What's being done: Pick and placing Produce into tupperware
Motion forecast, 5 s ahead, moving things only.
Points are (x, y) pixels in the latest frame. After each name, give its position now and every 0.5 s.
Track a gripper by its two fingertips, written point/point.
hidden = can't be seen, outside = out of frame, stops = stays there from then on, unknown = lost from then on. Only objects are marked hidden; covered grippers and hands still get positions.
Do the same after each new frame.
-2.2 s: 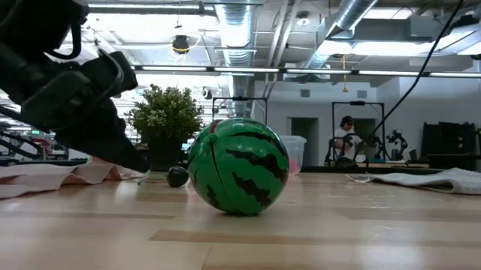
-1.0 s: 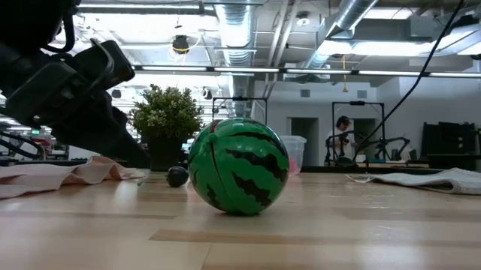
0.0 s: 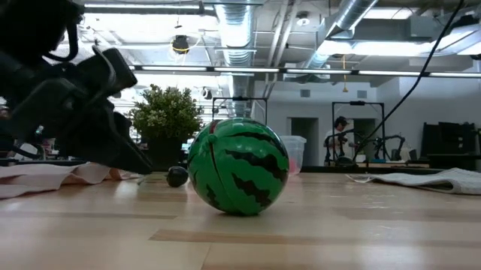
robot's left gripper: (152, 170)/(146, 172) (164, 186)/(160, 192) (166, 181)/(162, 187) (169, 165)/(168, 171) (164, 166)/(165, 173) (163, 163)/(166, 170) (165, 165)/(171, 168) (173, 161)/(180, 162) (173, 178)/(180, 180) (176, 178)/(182, 181) (183, 173)/(188, 174)

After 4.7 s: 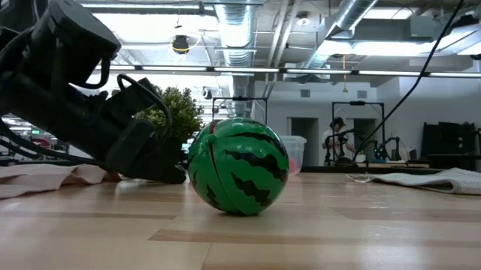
robot's left gripper: (177, 178)/(181, 180) (194, 160)/(198, 160) (204, 158)/(206, 157) (186, 176)/(192, 177) (184, 179)/(189, 182) (188, 179)/(191, 181) (213, 148)/(218, 146) (262, 120)/(268, 116) (253, 110)/(259, 107) (248, 115)/(258, 110) (253, 106)/(262, 99)

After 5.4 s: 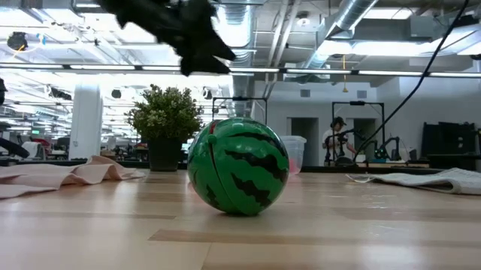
robot's left gripper: (229, 72)/(234, 60) (188, 91)/(187, 75) (178, 50)/(165, 30) (168, 27)/(151, 2) (168, 28)/(151, 1) (169, 30)/(153, 4) (169, 31)/(153, 5) (169, 31)/(153, 5) (169, 31)/(154, 6) (169, 32)/(153, 6) (171, 36)/(156, 11)
robot's right gripper: outside outside (239, 34)/(248, 66) (219, 85)/(235, 117) (245, 134)/(270, 151) (251, 169)/(278, 181) (248, 177)/(276, 186) (257, 182)/(274, 187) (262, 182)/(268, 184) (252, 146)/(258, 148) (261, 119)/(266, 121)

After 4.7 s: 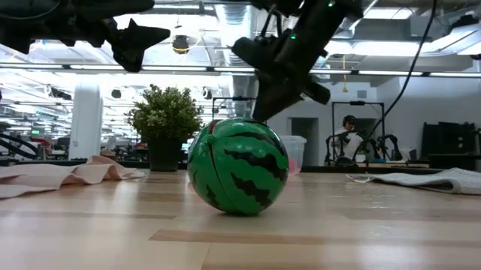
robot's left gripper: (170, 33)/(154, 7) (171, 36)/(156, 12) (171, 37)/(157, 13) (170, 44)/(157, 21) (166, 49)/(152, 21) (167, 56)/(156, 28) (166, 60)/(156, 33) (167, 38)/(153, 9) (164, 39)/(148, 7) (170, 48)/(157, 19) (176, 49)/(167, 23)
robot's right gripper: (253, 120)/(259, 122) (267, 124)/(272, 125) (257, 120)/(272, 125) (247, 96)/(265, 113) (267, 19)/(284, 50) outside outside outside/(251, 15) outside outside (333, 13)/(344, 35)

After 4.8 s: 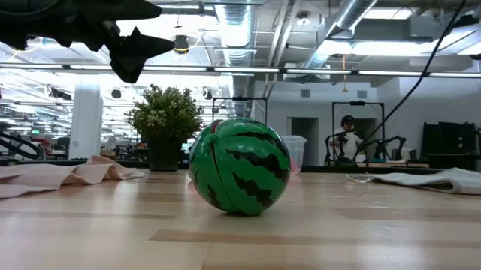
robot's left gripper: (174, 45)/(161, 16) (177, 51)/(169, 27) (174, 60)/(167, 37) (161, 54)/(158, 35) (156, 54)/(152, 36) (150, 41)/(144, 20) (148, 42)/(143, 23) stops
robot's right gripper: outside (307, 54)/(322, 61) (267, 68)/(283, 75) (226, 93)/(245, 104) (197, 115)/(226, 124) (193, 123)/(226, 131) (188, 146)/(223, 152) (189, 158)/(222, 162) (190, 164)/(216, 167) (191, 164)/(216, 167) (193, 135)/(217, 138)

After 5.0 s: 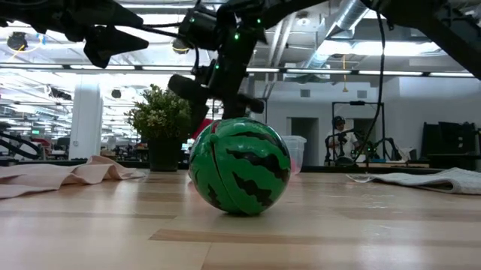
robot's right gripper: (193, 135)/(217, 138) (235, 123)/(254, 120) (254, 131)/(274, 126) (261, 131)/(280, 124) (252, 123)/(269, 116) (239, 120)/(258, 116) (228, 124)/(247, 126) (241, 152)/(259, 152) (242, 170)/(258, 167) (247, 175)/(259, 173) (255, 174)/(256, 174)

